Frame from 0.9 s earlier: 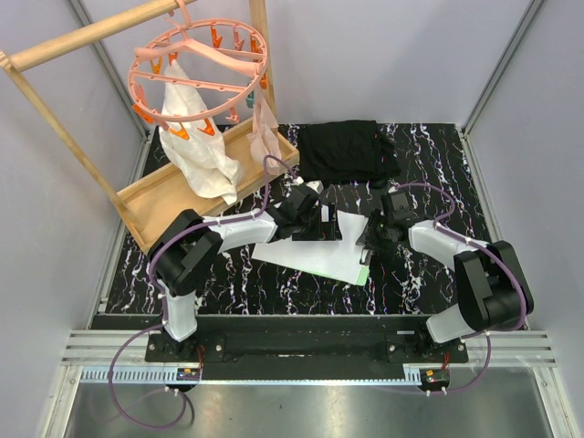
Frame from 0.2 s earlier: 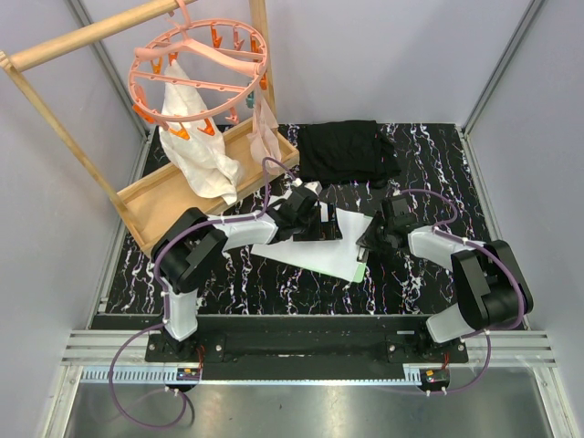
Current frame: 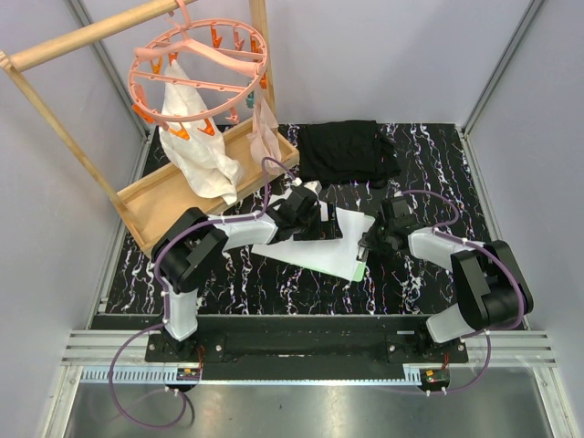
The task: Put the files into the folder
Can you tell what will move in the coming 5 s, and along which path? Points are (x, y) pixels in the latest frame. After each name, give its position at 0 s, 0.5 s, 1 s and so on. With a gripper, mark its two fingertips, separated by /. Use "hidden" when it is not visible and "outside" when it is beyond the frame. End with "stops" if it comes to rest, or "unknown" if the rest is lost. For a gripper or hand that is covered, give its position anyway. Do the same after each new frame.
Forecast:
white paper sheets: (311, 235) (309, 240) (306, 245) (302, 250) (299, 251) (297, 250) (296, 249) (295, 247) (295, 244) (296, 241) (297, 239)
light green clipboard folder: (316, 236) (313, 241) (310, 246) (305, 251) (304, 251) (302, 251) (300, 250) (299, 248) (298, 245) stops
robot's left gripper: (316, 237)/(341, 235) (311, 240)/(337, 239) (260, 225)/(290, 223) (231, 244)/(261, 240) (236, 248)/(265, 244) (239, 245)/(266, 242) (241, 244)/(268, 240) (243, 243)/(270, 238) (244, 240)/(271, 236) (246, 238)/(273, 233) (249, 237)/(276, 232)
robot's right gripper: (360, 244)/(361, 244) (362, 246)/(362, 246) (358, 248)/(358, 248) (353, 251)/(353, 251) (350, 250)/(350, 250) (347, 249)/(347, 249) (346, 246)/(346, 246) (343, 246)/(343, 246) (344, 239)/(344, 239) (343, 234)/(343, 234) (343, 232)/(343, 232)

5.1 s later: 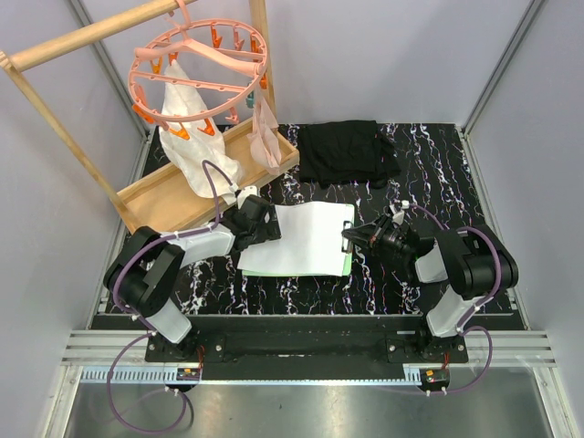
white paper sheets: (297, 239) (297, 243) (297, 247) (297, 249) (297, 247) (297, 244) (300, 246) (305, 250) (312, 255) stops
light green clipboard folder: (298, 241) (298, 244) (299, 247) (299, 247) (299, 245) (299, 243) (301, 244) (308, 248) (316, 253) stops
robot's left gripper: (249, 237)/(276, 232) (248, 242)/(276, 236) (247, 245)/(275, 239) (243, 254)/(272, 248) (247, 250)/(275, 244) (249, 245)/(277, 239) (250, 245)/(278, 240) (256, 246)/(284, 242) (261, 248)/(289, 245) (247, 245)/(277, 245) (253, 223)/(282, 223)
robot's right gripper: (343, 232)/(343, 232) (343, 234)/(343, 234) (343, 236)/(343, 236) (343, 238)/(343, 238) (344, 234)/(344, 234) (345, 232)/(345, 232) (345, 235)/(345, 235) (348, 235)/(352, 239) (352, 234)/(368, 243) (352, 249)/(374, 255) (364, 228)/(391, 234)

